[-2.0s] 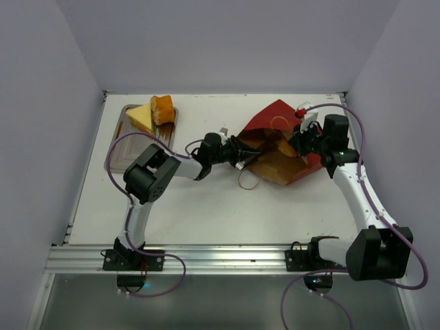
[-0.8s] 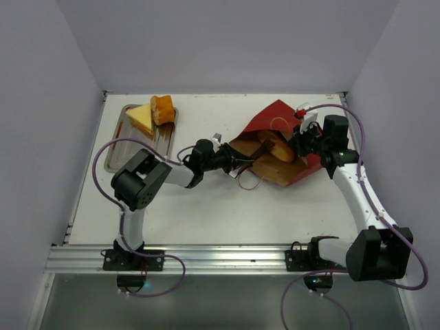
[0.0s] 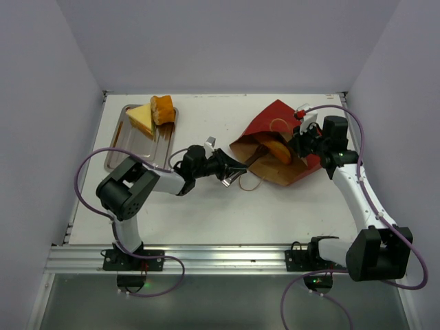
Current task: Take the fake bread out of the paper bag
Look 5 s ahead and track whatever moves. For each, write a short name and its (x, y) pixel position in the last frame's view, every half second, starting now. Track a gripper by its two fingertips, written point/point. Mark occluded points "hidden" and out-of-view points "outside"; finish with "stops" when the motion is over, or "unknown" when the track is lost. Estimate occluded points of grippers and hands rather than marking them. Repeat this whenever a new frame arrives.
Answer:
smooth oval bread roll: (274, 148) (274, 148) (274, 148) (275, 148) (276, 147) (272, 149) (268, 152) (271, 152) (254, 156) (217, 148) (169, 133)
metal tongs: (245, 166) (246, 166) (249, 163) (251, 161) (253, 159) (248, 161) (245, 164) (241, 167) (226, 176) (196, 173) (160, 158)
robot's left gripper: (246, 170)/(247, 167) (246, 172)/(248, 168) (247, 172)/(251, 165) (249, 168)/(253, 162) (251, 166)/(254, 160) (248, 166)/(250, 162) (244, 171)/(246, 166) (240, 173)/(242, 169) (229, 185)/(231, 181) (197, 180)/(199, 177) (161, 163)/(162, 158)

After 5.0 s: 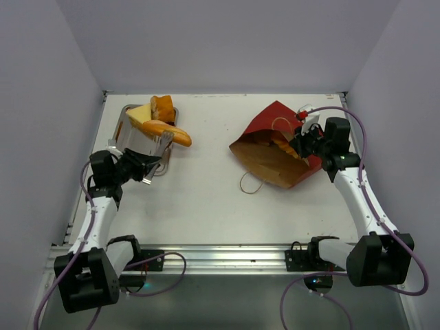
smooth oval bread roll: (167, 133) (147, 138) (144, 150) (140, 156) (140, 156) (140, 157) (140, 157) (140, 156) (141, 155) (141, 156) (140, 159)
metal tongs: (158, 157) (142, 163) (141, 170) (138, 173) (138, 173) (138, 173) (140, 173) (144, 171) (148, 171) (152, 170) (160, 166)
robot's left gripper: (159, 163)/(160, 158) (145, 168)/(146, 162) (143, 176)/(144, 170) (140, 178)/(141, 172) (140, 179)/(141, 172) (141, 180)/(142, 171) (141, 180)/(143, 171) (148, 179)/(149, 169) (150, 178)/(151, 169) (155, 177)/(157, 169) (161, 174)/(163, 166)

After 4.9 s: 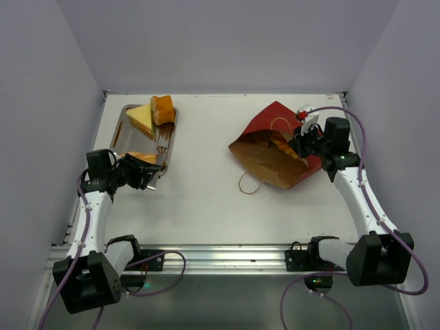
metal tongs: (157, 168) (168, 161) (212, 169) (242, 171) (254, 165) (257, 160) (260, 160) (263, 159) (264, 159) (264, 157) (266, 155)
robot's left gripper: (159, 175)/(161, 167) (170, 166)/(172, 161) (212, 174)/(214, 173) (242, 177)/(245, 176) (253, 170)/(257, 169) (254, 167)/(260, 165) (258, 167)/(263, 164) (261, 166)/(265, 162) (260, 168)/(264, 164) (261, 166)/(265, 163) (263, 164)/(267, 160)

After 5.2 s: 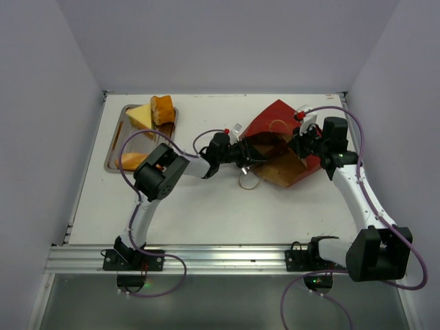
twisted bread loaf: (287, 141) (288, 141) (287, 144) (284, 149) (278, 151) (273, 152) (266, 153) (253, 147) (241, 142) (231, 142) (212, 137)
metal tongs: (266, 154) (267, 154) (261, 157) (251, 163) (245, 169) (238, 175) (230, 179) (221, 176) (210, 174) (200, 175) (186, 173)
robot's left gripper: (263, 163)/(267, 159) (265, 160)/(268, 157) (259, 164)/(263, 162) (251, 168)/(254, 166) (239, 174)/(242, 172) (234, 182)/(237, 179) (228, 186)/(230, 184) (217, 181)/(220, 179) (208, 176)/(210, 174) (199, 179)/(201, 177) (186, 177)/(188, 174)

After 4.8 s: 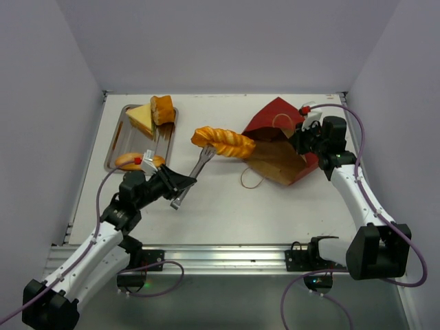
twisted bread loaf: (223, 142) (192, 128) (157, 123) (151, 129) (149, 139) (144, 141) (142, 140) (142, 142) stops
metal tongs: (193, 177) (174, 165) (150, 159) (146, 163) (144, 167) (140, 167) (140, 164) (153, 159) (178, 158) (230, 178) (241, 164)
robot's left gripper: (193, 181)/(195, 179) (175, 169)/(178, 165) (153, 162)/(154, 157) (148, 166)/(149, 161) (147, 170)/(148, 165) (142, 170)/(143, 164) (142, 171)/(143, 162) (141, 165)/(142, 157) (180, 161)/(182, 158) (227, 184)/(230, 183) (240, 168)/(244, 165)

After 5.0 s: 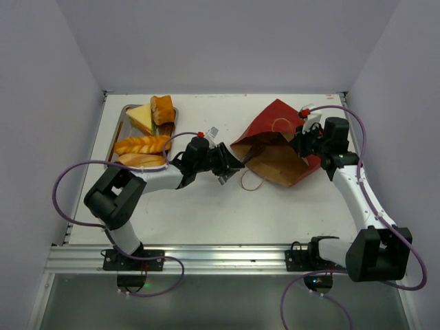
yellow bread slice: (265, 135) (265, 135) (265, 135) (265, 136) (259, 150) (239, 152) (200, 131) (157, 115) (131, 112) (139, 112) (140, 114)
metal tongs: (241, 164) (243, 161) (246, 157) (247, 155) (232, 172) (208, 181) (179, 167) (150, 150) (131, 143) (136, 141) (136, 142)
robot's left gripper: (239, 168)/(244, 166) (241, 167)/(246, 162) (244, 162)/(248, 156) (247, 158)/(248, 155) (234, 172)/(236, 170) (210, 193)/(212, 192) (179, 172)/(182, 170) (139, 148)/(140, 144) (135, 147)/(135, 144) (138, 143)/(138, 140) (140, 146)/(140, 143)

